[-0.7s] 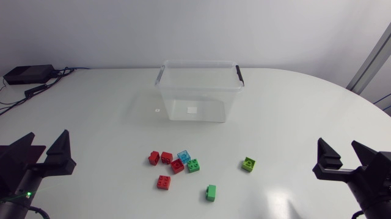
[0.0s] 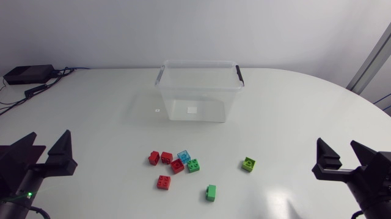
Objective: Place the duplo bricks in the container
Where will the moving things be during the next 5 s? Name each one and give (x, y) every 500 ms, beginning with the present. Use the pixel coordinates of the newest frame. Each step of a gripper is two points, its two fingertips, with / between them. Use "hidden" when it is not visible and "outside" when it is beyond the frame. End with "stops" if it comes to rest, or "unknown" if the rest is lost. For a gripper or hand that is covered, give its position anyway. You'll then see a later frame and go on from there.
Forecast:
red duplo brick: (154, 158) (154, 158) (154, 158) (154, 158) (154, 158) (151, 158) (150, 137) (164, 66) (178, 106) stops
lime green duplo brick: (248, 164) (248, 164) (248, 164) (248, 164) (248, 164) (247, 164) (247, 157) (250, 119) (241, 81) hidden hidden
robot's left gripper: (39, 136)/(76, 134) (23, 102)/(61, 102) (108, 126)/(131, 133) (137, 152)/(154, 160) (142, 157)/(155, 164) (148, 163)/(153, 166) (143, 154)/(148, 157) (168, 61)/(174, 63) (164, 69)/(183, 74) (137, 118)/(161, 130) (144, 170)/(166, 184)
robot's right gripper: (316, 140)/(352, 144) (321, 119)/(359, 121) (290, 125)/(321, 124) (278, 150)/(303, 143) (261, 151)/(284, 140) (244, 175)/(260, 159) (244, 170)/(250, 165) (248, 126)/(255, 120) (234, 81)/(241, 76) (214, 73)/(221, 70) (212, 89)/(232, 74)

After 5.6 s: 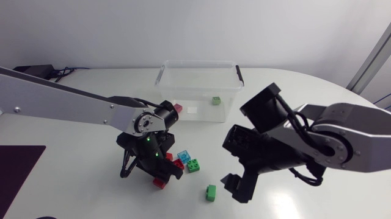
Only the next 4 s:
red duplo brick: (177, 108) (177, 108) (178, 105) (178, 103) stops
red duplo brick: (160, 181) (148, 147) (162, 134) (176, 121) (190, 108) (190, 108) (190, 108) (190, 108) hidden
green duplo brick: (211, 193) (211, 193) (216, 152) (222, 111) (227, 71) (215, 87) (203, 103) (203, 103) hidden
red duplo brick: (167, 158) (167, 158) (167, 158) (167, 158) (167, 158) (167, 158) (167, 158) (157, 146) (152, 107)
robot's left gripper: (156, 181)/(166, 186) (147, 147)/(155, 150) (161, 81)/(169, 83) (169, 73)/(184, 76) (145, 96)/(171, 105) (148, 149)/(170, 161) (154, 152)/(175, 162) (156, 156)/(163, 160) (147, 103)/(156, 106)
robot's right gripper: (222, 184)/(234, 156) (208, 205)/(216, 175) (212, 203)/(215, 191) (223, 155)/(227, 146) (225, 79)/(232, 73) (219, 71)/(226, 67) (217, 99)/(236, 85) (212, 165)/(227, 142) (198, 175)/(215, 155)

